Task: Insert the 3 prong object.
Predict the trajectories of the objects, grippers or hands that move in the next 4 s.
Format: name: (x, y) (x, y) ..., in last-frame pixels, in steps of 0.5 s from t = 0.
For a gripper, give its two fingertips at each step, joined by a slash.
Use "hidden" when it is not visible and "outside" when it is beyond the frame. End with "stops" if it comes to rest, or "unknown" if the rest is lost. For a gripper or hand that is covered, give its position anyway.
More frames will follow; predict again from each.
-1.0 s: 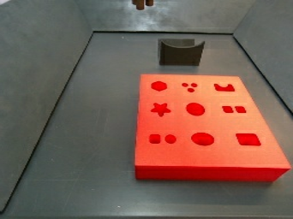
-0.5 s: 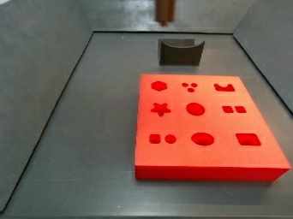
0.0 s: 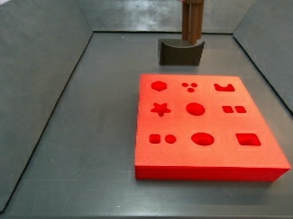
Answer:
brown three-prong peg: (193, 15) (199, 23) (199, 41) (203, 56) (204, 61) (199, 65) (196, 72) (197, 79) (198, 86)
red block with shaped holes: (204, 127) (204, 127) (204, 127) (204, 127) (204, 127) (204, 127) (203, 129) (204, 133) (204, 138)
gripper: outside (213, 10)/(190, 14) (212, 36)/(191, 38) (215, 54)/(197, 56) (216, 59)/(199, 60) (206, 62)/(189, 63) (204, 73)/(188, 75) (202, 80)/(186, 83) (206, 89)/(188, 90)

